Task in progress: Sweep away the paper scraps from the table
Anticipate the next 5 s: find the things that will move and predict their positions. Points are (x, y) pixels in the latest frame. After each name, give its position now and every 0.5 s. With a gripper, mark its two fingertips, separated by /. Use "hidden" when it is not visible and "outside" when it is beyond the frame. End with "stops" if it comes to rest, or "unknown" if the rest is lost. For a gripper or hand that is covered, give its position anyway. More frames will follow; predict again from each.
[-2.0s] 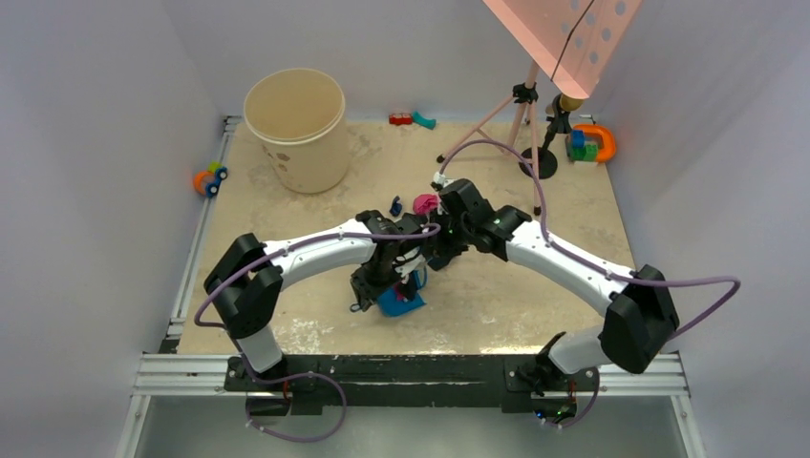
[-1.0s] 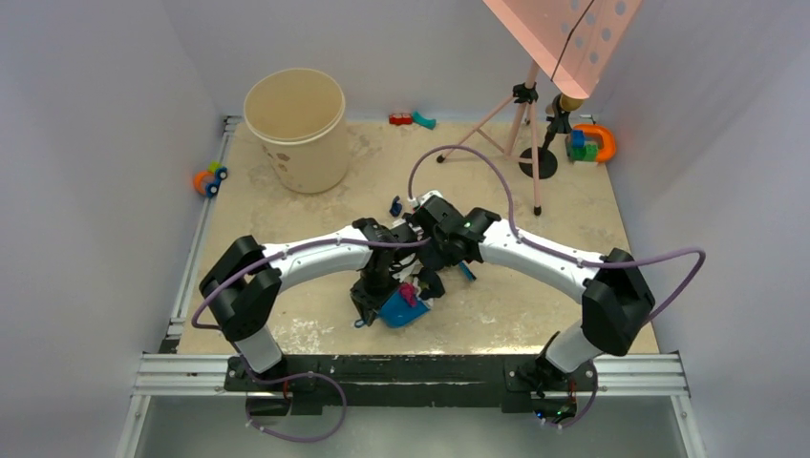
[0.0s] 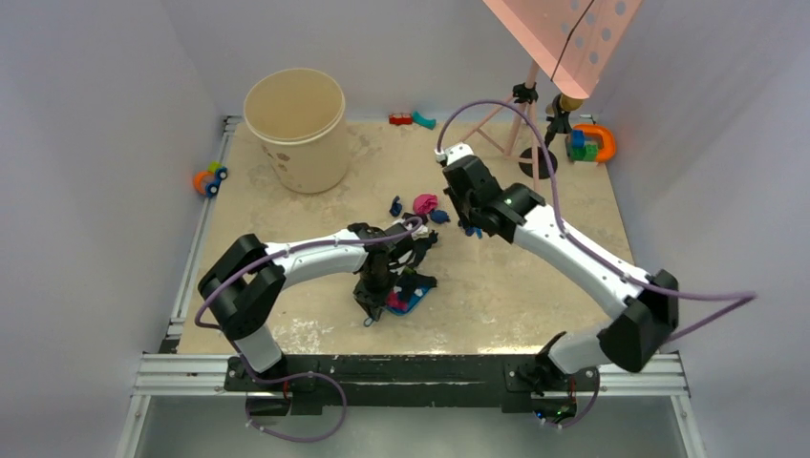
blue dustpan: (402, 295) (402, 292) (405, 279) (405, 277) (405, 276) (403, 269) (400, 263) (393, 240) (363, 176) (347, 130) (327, 86)
blue hand brush: (470, 224) (456, 229) (427, 248) (429, 238) (420, 254) (428, 242) (460, 218) (489, 218) (485, 232) (477, 242) (470, 248)
dark pink paper scrap: (396, 299) (395, 296) (395, 286) (396, 285) (396, 283) (395, 275) (392, 271) (383, 247) (353, 186) (341, 138) (322, 96)
navy paper scrap: (439, 216) (451, 235) (427, 252) (425, 255) (421, 262) (420, 260) (418, 257) (414, 249) stops
black paper scrap: (418, 281) (415, 277) (410, 267) (410, 267) (408, 267) (405, 261) (401, 254) (392, 229) (360, 166) (341, 118) (313, 81)
large black paper scrap: (420, 249) (419, 249) (411, 249) hidden hidden (405, 243) (405, 233) (394, 203) (360, 139) (332, 101) (297, 71)
twisted black paper scrap: (432, 238) (432, 238) hidden hidden hidden hidden (419, 241) (447, 229) (449, 237) stops
white paper scrap: (400, 262) (399, 258) (395, 253) hidden hidden hidden hidden hidden (361, 234) stops
white paper scrap: (400, 269) (396, 267) hidden hidden hidden hidden hidden hidden (377, 245) stops
robot's left gripper: (374, 316)/(375, 317) (373, 312)/(374, 313) (374, 301)/(375, 302) (376, 300)/(377, 301) (375, 300)/(376, 300) (374, 292)/(375, 293) (370, 290)/(371, 291) (365, 268)/(366, 268) (335, 206)/(336, 206) (320, 146)/(321, 146) (341, 125)/(341, 124)
robot's right gripper: (472, 209)/(473, 208) (449, 216)/(450, 215) (430, 231)/(430, 230) (442, 209)/(443, 209) (417, 241)/(417, 240) (432, 232)/(433, 231) (476, 206)/(477, 205) (498, 215)/(499, 215) (495, 225)/(496, 225) (484, 232)/(485, 232) (482, 241)/(483, 241)

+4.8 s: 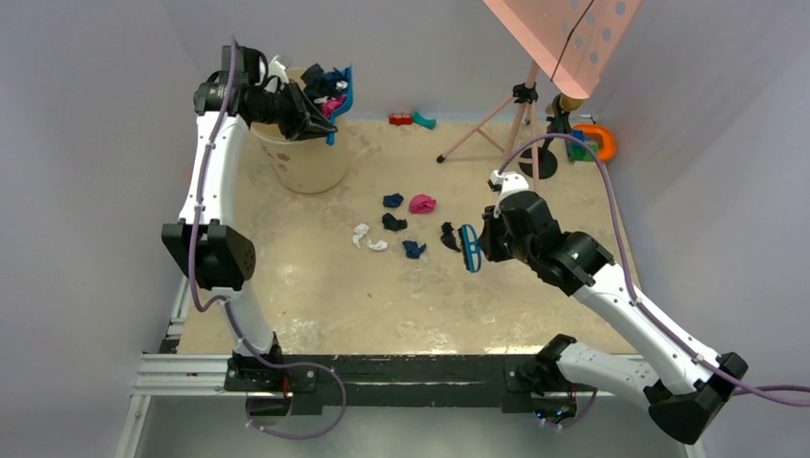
blue dustpan: (337, 99) (306, 60) (299, 56) (298, 77) (292, 132) (289, 179) (286, 220) (310, 219) (327, 227) (355, 257) (376, 287)
blue hand brush: (471, 248) (470, 249) (467, 251) (422, 247) (365, 236) (380, 224) (404, 213) (390, 189) (428, 225) (470, 212) (489, 212)
dark pink paper scrap: (333, 105) (299, 77) hidden hidden hidden hidden hidden hidden hidden hidden hidden
pink paper scrap: (423, 204) (423, 204) (423, 204) (423, 204) hidden hidden (423, 204) (423, 204) hidden (459, 223) (459, 223)
navy paper scrap: (392, 200) (392, 200) (392, 200) (392, 200) hidden hidden (392, 200) (392, 200) hidden (448, 240) (448, 240)
navy paper scrap: (414, 249) (414, 249) (414, 249) (414, 249) (414, 249) (417, 250) (421, 252) (421, 252) (423, 258) (424, 267) (425, 271)
black paper scrap: (328, 86) (284, 70) hidden hidden hidden hidden hidden hidden hidden hidden hidden
large black paper scrap: (313, 76) (267, 61) (291, 132) hidden hidden hidden hidden hidden hidden hidden hidden
small black paper scrap: (394, 223) (394, 223) (394, 223) (394, 223) (394, 223) (410, 222) (428, 220) (429, 219) (453, 238) (467, 243) (472, 244)
twisted black paper scrap: (449, 237) (449, 237) (449, 237) (449, 237) (449, 237) (449, 237) (449, 237) (449, 237) (462, 250) (467, 253) (470, 254)
white paper scrap: (361, 234) (361, 234) (361, 234) (361, 234) (361, 234) (386, 235) (414, 237) (415, 237) (426, 247) (430, 255) (432, 259)
white paper scrap: (377, 245) (377, 245) (377, 245) (377, 245) (377, 245) (391, 248) (407, 252) (408, 252) (410, 256) (411, 261) (411, 263)
robot's left gripper: (335, 130)/(335, 130) (319, 89)/(319, 88) (314, 82)/(313, 81) (320, 94)/(320, 94) (303, 180)/(304, 179) (287, 244)/(288, 244) (296, 260)/(297, 260) (316, 257)/(316, 256) (325, 261)/(325, 261) (344, 293)/(345, 293) (346, 309)/(347, 310)
robot's right gripper: (482, 240)/(483, 240) (481, 241)/(482, 241) (479, 243)/(480, 243) (447, 245)/(448, 245) (380, 222)/(381, 222) (373, 226)/(374, 226) (422, 206)/(423, 206) (399, 172)/(399, 173) (445, 217)/(445, 218) (477, 207)/(478, 207) (490, 195)/(491, 194)

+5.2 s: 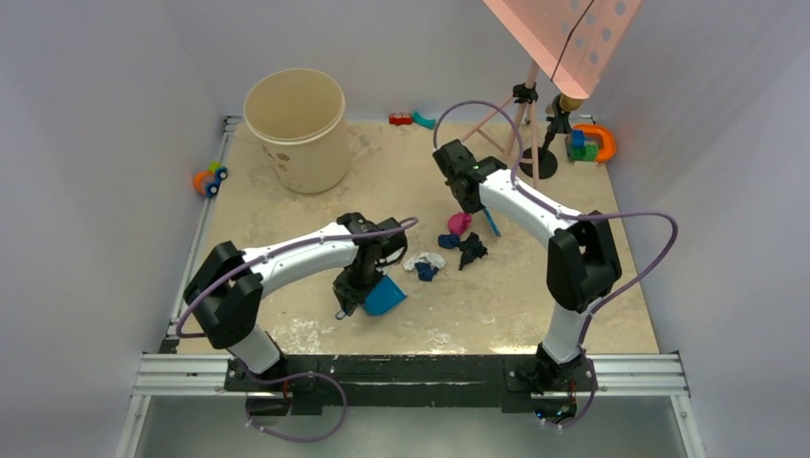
blue dustpan: (380, 296) (400, 292) (404, 291) (405, 291) (405, 303) (412, 307) (420, 305) (422, 303) (426, 299) (426, 288) (416, 256)
blue hand brush: (489, 219) (445, 239) (441, 235) (444, 228) (490, 247) (476, 260) (452, 266) (445, 264) (451, 264) (474, 243) (495, 235)
pink paper scrap: (459, 223) (436, 247) (424, 263) (414, 277) (414, 292) (421, 299) (427, 299) (423, 303) (425, 299) (428, 289) (418, 255)
navy paper scrap: (448, 240) (451, 259) (448, 265) (443, 269) (443, 269) (441, 276) (439, 286) (435, 288) (436, 286) (435, 276) (422, 239)
navy paper scrap: (425, 271) (420, 266) (418, 278) (416, 292) (415, 306) (420, 312) (426, 313) (422, 313) (422, 310) (421, 300) (413, 268)
small black paper scrap: (472, 244) (462, 262) hidden hidden hidden hidden hidden hidden hidden hidden hidden
twisted black paper scrap: (470, 254) (474, 259) (473, 259) (472, 258) (478, 261) (470, 271) (453, 278) hidden (447, 277) (451, 263) (452, 262)
white paper scrap: (432, 259) (437, 268) (440, 280) (442, 293) (442, 294) (444, 293) (446, 292) (442, 295) (445, 294) (446, 282) (437, 245)
white paper scrap: (411, 263) (422, 271) (412, 283) (399, 296) (395, 308) (402, 313) (409, 312) (407, 309) (410, 305) (411, 294) (402, 264)
robot's left gripper: (348, 310)/(349, 311) (368, 304)/(369, 304) (375, 302)/(376, 303) (375, 305)/(376, 306) (370, 316)/(370, 316) (379, 320)/(379, 320) (386, 319)/(387, 320) (384, 318)/(385, 319) (390, 314)/(391, 315) (392, 307)/(393, 307) (389, 292)/(390, 292)
robot's right gripper: (483, 205)/(484, 204) (443, 225)/(444, 224) (423, 242)/(424, 241) (451, 216)/(452, 216) (491, 232)/(492, 232) (472, 245)/(473, 245) (437, 258)/(438, 258) (436, 260)/(437, 260) (459, 251)/(460, 251) (492, 233)/(493, 233) (511, 233)/(512, 233)

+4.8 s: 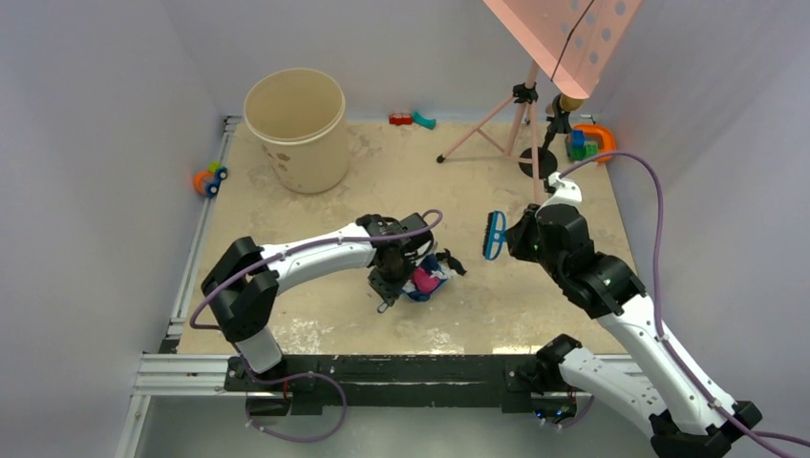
blue dustpan: (424, 281) (405, 217) (378, 158) (344, 105) (328, 80) (306, 64) (293, 61) (316, 69) (333, 143) (338, 236) (349, 244)
blue hand brush: (495, 235) (496, 235) (497, 235) (495, 236) (490, 238) (488, 240) (485, 240) (482, 241) (480, 243) stops
pink paper scrap: (425, 280) (406, 217) (379, 156) (339, 101) (314, 84) (287, 118) hidden hidden hidden hidden hidden
navy paper scrap: (432, 266) (408, 200) (374, 140) (327, 94) (318, 85) (288, 76) hidden hidden hidden hidden hidden
navy paper scrap: (419, 292) (403, 232) (380, 172) (347, 114) hidden hidden hidden hidden hidden hidden hidden
white paper scrap: (444, 272) (425, 205) (395, 140) (346, 78) hidden hidden hidden hidden hidden hidden hidden
white paper scrap: (409, 287) (391, 228) (367, 172) (337, 121) hidden hidden hidden hidden hidden hidden hidden
robot's left gripper: (389, 301)/(390, 301) (379, 267)/(380, 267) (355, 191)/(356, 191) (343, 141)/(343, 140) (331, 113)/(331, 112) (321, 93)/(321, 92) (312, 88)/(311, 88) (333, 102)/(332, 101) (347, 158)/(348, 157) (331, 280)/(332, 280) (340, 277)/(341, 277)
robot's right gripper: (509, 232)/(510, 232) (512, 233)/(513, 233) (511, 234)/(512, 234) (511, 234)/(512, 234) (505, 236)/(507, 236) (504, 236)/(505, 236) (500, 236)/(501, 236) (497, 237)/(498, 237) (499, 238)/(500, 239) (495, 241)/(496, 241) (495, 245)/(496, 246)

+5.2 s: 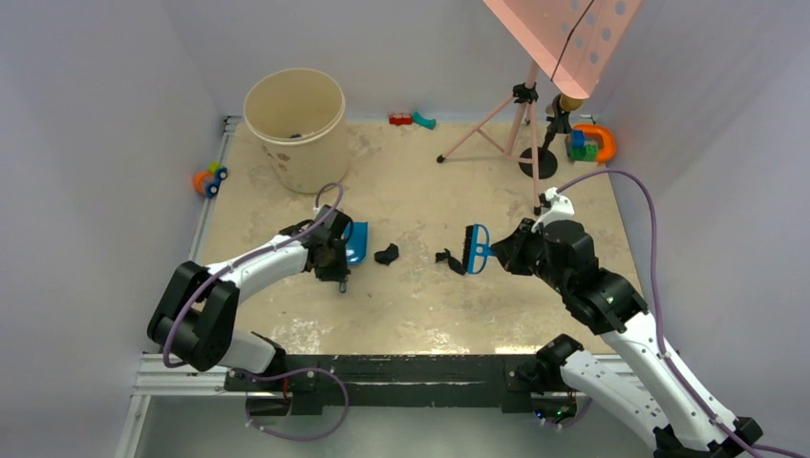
blue dustpan: (353, 244) (354, 245) (355, 245) (355, 245) (354, 245) (359, 243) (338, 237) (338, 239) (365, 255) (395, 299) (415, 287)
blue hand brush: (477, 249) (477, 249) (476, 250) (476, 251) (477, 251) (480, 252) (412, 243) (389, 254) (437, 256) (487, 250) (438, 262)
small black paper scrap: (386, 254) (386, 254) (386, 254) (386, 254) (386, 254) (386, 254) (386, 254) (396, 254) (429, 246) (433, 247) (424, 268)
twisted black paper scrap: (451, 262) (451, 262) (451, 262) (451, 262) (451, 262) (451, 262) (451, 262) (451, 262) (456, 262) (457, 261) (430, 272)
robot's left gripper: (342, 278)/(343, 278) (340, 278)/(350, 277) (336, 276)/(350, 274) (336, 277)/(346, 275) (337, 277)/(342, 276) (342, 273)/(347, 273) (317, 267)/(323, 268) (311, 273)/(317, 274) (340, 284)/(345, 285) (364, 318)/(369, 321) (381, 306)/(386, 309)
robot's right gripper: (495, 246)/(496, 246) (494, 246)/(495, 246) (493, 247)/(494, 247) (493, 247)/(494, 247) (492, 247)/(493, 247) (494, 247)/(495, 247) (434, 232)/(435, 232) (391, 240)/(392, 240) (448, 245)/(449, 245) (492, 232)/(493, 232) (441, 248)/(442, 248)

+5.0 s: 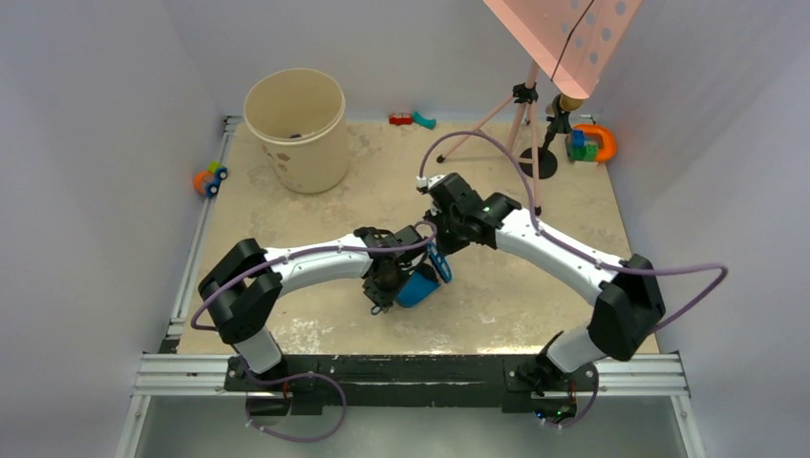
blue dustpan: (415, 287) (415, 286) (415, 283) (415, 279) (415, 274) (410, 224) (380, 118) (331, 75) (328, 71) (359, 105) (352, 238)
blue hand brush: (438, 262) (450, 234) (426, 243) (426, 250) (459, 215) (487, 238) (489, 242) (489, 248) (485, 249) (480, 246) (470, 267)
small black paper scrap: (424, 268) (423, 267) (419, 266) hidden (412, 270) (408, 222) (380, 122) (324, 76) (308, 114) hidden hidden
twisted black paper scrap: (430, 272) (427, 271) (425, 265) (425, 273) (424, 275) (423, 222) (396, 111) (325, 65) (311, 101) hidden hidden
robot's left gripper: (381, 306)/(385, 309) (383, 304)/(387, 307) (386, 306)/(390, 308) (385, 303)/(389, 305) (385, 301)/(390, 303) (384, 258)/(389, 259) (369, 159)/(374, 158) (344, 102)/(344, 98) (337, 85)/(335, 81) (374, 150)/(376, 147) (345, 274)/(350, 273)
robot's right gripper: (441, 248)/(442, 247) (448, 218)/(449, 218) (414, 235)/(414, 235) (422, 239)/(423, 238) (468, 202)/(469, 201) (500, 231)/(501, 231) (504, 237)/(505, 237) (505, 244)/(506, 244) (500, 246)/(501, 246) (499, 241)/(500, 241) (484, 264)/(485, 264)

